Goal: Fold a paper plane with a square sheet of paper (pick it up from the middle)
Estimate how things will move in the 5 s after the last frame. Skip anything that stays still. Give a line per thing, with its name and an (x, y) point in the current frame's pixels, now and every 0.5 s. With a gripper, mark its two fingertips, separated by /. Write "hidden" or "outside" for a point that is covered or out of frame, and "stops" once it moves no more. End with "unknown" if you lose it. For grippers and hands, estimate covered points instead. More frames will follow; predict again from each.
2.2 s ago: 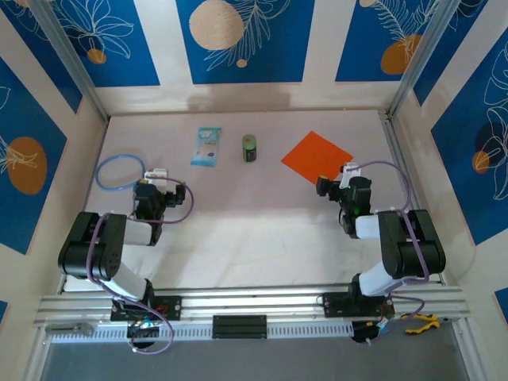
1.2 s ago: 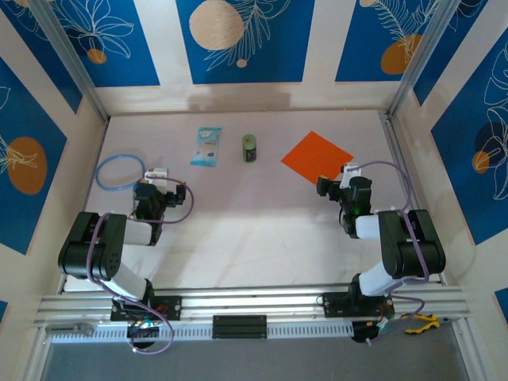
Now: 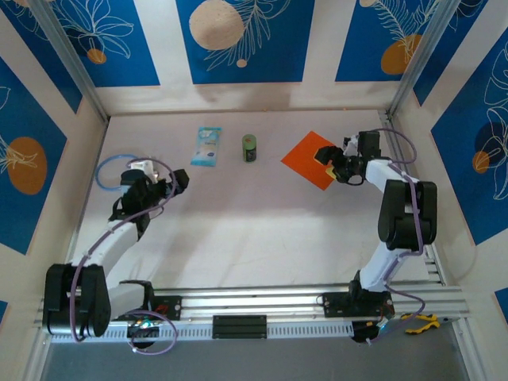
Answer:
orange square sheet of paper: (317, 160) (311, 164) (306, 168) (301, 171) (278, 199) (278, 199) (270, 204) (256, 214) (242, 223) stops
robot's left gripper: (161, 180)/(183, 173) (221, 180)/(242, 181) (225, 184)/(248, 187) (210, 187)/(236, 190) (198, 185)/(225, 186) (198, 189)/(224, 191) (197, 191)/(224, 193) (197, 193)/(223, 196) (195, 197)/(221, 201) (208, 199)/(230, 201) (228, 210)/(251, 212)
robot's right gripper: (316, 159)/(327, 170) (308, 155)/(321, 166) (307, 164)/(321, 174) (293, 182)/(309, 188) (270, 219)/(286, 220) (280, 197)/(295, 202) (272, 204)/(288, 208) (253, 218)/(269, 219) (243, 224)/(258, 223) (263, 213)/(282, 214) (288, 209)/(308, 219)

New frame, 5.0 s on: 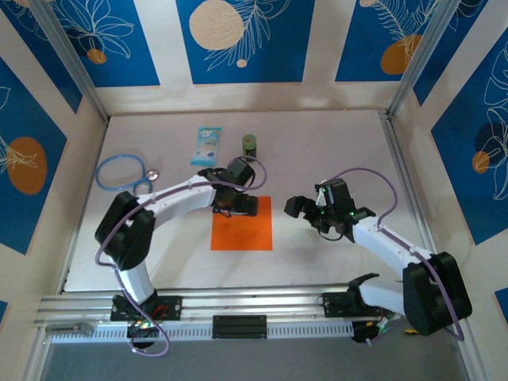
orange square sheet of paper: (242, 223) (242, 223) (242, 223) (242, 223) (242, 223) (243, 223) (244, 222) (253, 218) (266, 213) (269, 214) (265, 217)
robot's left gripper: (227, 209)/(251, 212) (228, 217)/(252, 219) (228, 219)/(253, 219) (228, 221)/(253, 222) (228, 222)/(253, 223) (230, 222)/(253, 223) (236, 220)/(250, 221) (248, 217)/(259, 218) (260, 211)/(269, 209) (261, 211)/(268, 208) (254, 217)/(261, 213)
robot's right gripper: (288, 209)/(309, 219) (283, 211)/(303, 219) (280, 215)/(301, 223) (277, 216)/(298, 223) (276, 215)/(297, 222) (276, 215)/(298, 222) (281, 212)/(303, 220) (289, 208)/(310, 218) (298, 204)/(314, 218) (292, 200)/(306, 211) (284, 208)/(298, 218)

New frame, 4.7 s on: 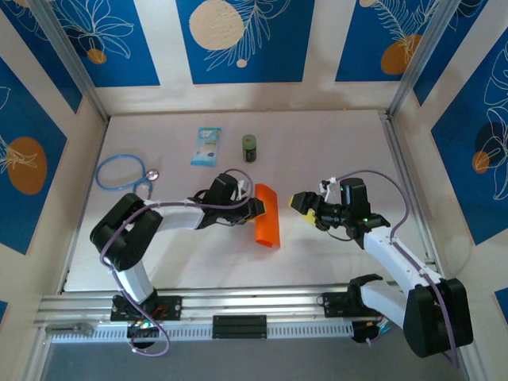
robot's left gripper: (258, 214)/(265, 211) (250, 218)/(258, 214) (241, 217)/(254, 213) (241, 217)/(254, 213) (240, 217)/(255, 213) (240, 217)/(257, 215) stops
robot's right gripper: (289, 203)/(302, 214) (282, 210)/(296, 221) (277, 213)/(292, 222) (274, 215)/(289, 224) (274, 216)/(287, 225) (275, 216)/(287, 224) (277, 214)/(289, 222) (279, 213)/(290, 221) (279, 213)/(290, 221) (281, 215)/(288, 220) (279, 216)/(282, 218)

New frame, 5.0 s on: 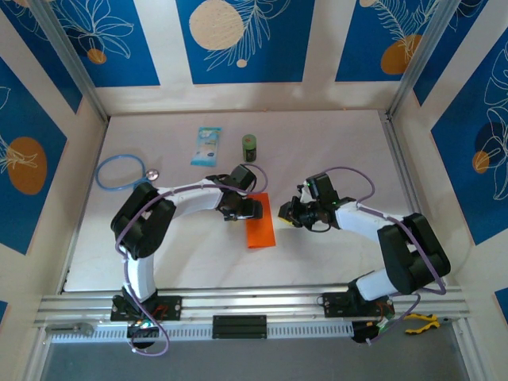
robot's right gripper: (279, 216)/(282, 218) (280, 217)/(283, 219) (275, 218)/(275, 218) (265, 217)/(265, 217) (265, 219)/(265, 219) (264, 219)/(264, 219) (264, 219)/(264, 219) (265, 210)/(265, 210) (279, 210)/(279, 211) (279, 211)/(279, 211) (268, 212)/(268, 212)

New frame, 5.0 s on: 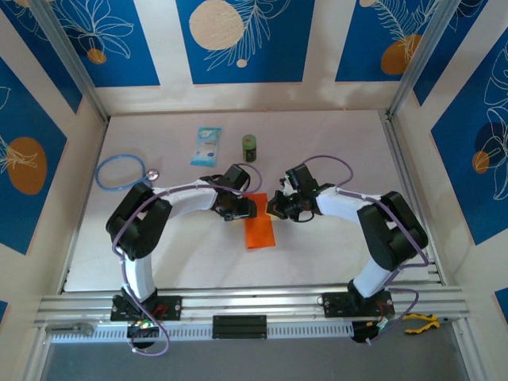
robot's left gripper: (240, 218)/(253, 217) (240, 218)/(253, 217) (240, 218)/(253, 217) (240, 218)/(253, 217) (240, 219)/(253, 217) (241, 217)/(255, 216) (256, 210)/(258, 210) (251, 221)/(251, 221) (248, 223)/(249, 223) (252, 222)/(252, 222) (245, 232)/(246, 232)
robot's right gripper: (268, 212)/(268, 212) (277, 212)/(277, 212) (284, 213)/(284, 213) (272, 212)/(272, 212) (264, 217)/(264, 217) stops

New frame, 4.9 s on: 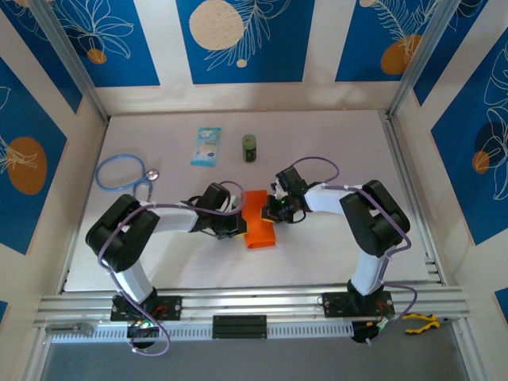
robot's left gripper: (246, 231)/(247, 231) (253, 229)/(254, 228) (246, 239)/(246, 239) (254, 235)/(254, 235) (249, 246)/(249, 246) (245, 249)/(246, 249) (248, 213)/(248, 213) (254, 216)/(254, 215) (252, 220)/(252, 220) (250, 209)/(251, 208) (251, 207)/(251, 206)

